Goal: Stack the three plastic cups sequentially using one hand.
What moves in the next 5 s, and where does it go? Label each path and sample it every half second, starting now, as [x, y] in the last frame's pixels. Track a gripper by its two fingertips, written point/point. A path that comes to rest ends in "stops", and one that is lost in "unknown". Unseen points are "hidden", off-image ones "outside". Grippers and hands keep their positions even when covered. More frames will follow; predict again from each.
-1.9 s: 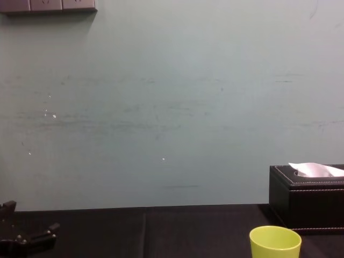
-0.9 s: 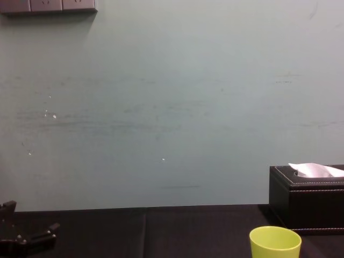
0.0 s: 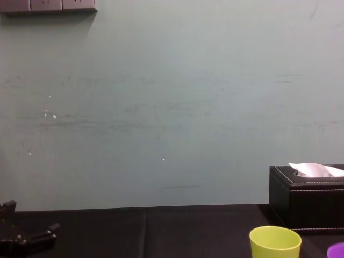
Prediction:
purple plastic cup: [339, 254] [330, 216] [293, 198] [277, 196] [274, 204] [273, 215] [274, 223] [275, 237] [276, 247] stops
right gripper: outside [303, 199]/[341, 189] [265, 181]/[301, 171] [249, 179]/[283, 169] [247, 189]/[279, 178] [246, 201]/[278, 188] [247, 211]/[279, 197] [245, 214]/[281, 199] [249, 203]/[288, 187] [292, 208]/[323, 192] outside

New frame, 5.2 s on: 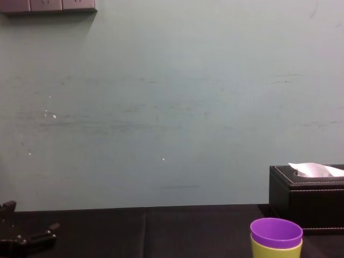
blue plastic cup: hidden hidden hidden hidden hidden hidden hidden hidden [278, 256] [283, 240] [289, 212]

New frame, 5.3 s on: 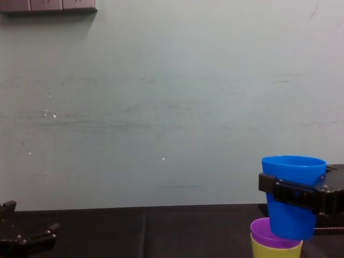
blue plastic cup: [293, 196] [287, 198] [281, 200] [279, 206] [278, 212] [278, 219] [277, 230] [277, 241] stops
right gripper: [261, 182]/[302, 170] [257, 185]/[295, 173] [252, 189]/[287, 176] [251, 196]/[285, 183] [250, 204]/[284, 190] [250, 213]/[283, 197] [248, 215]/[283, 197] [247, 216]/[283, 196] [273, 193]/[313, 177] outside outside

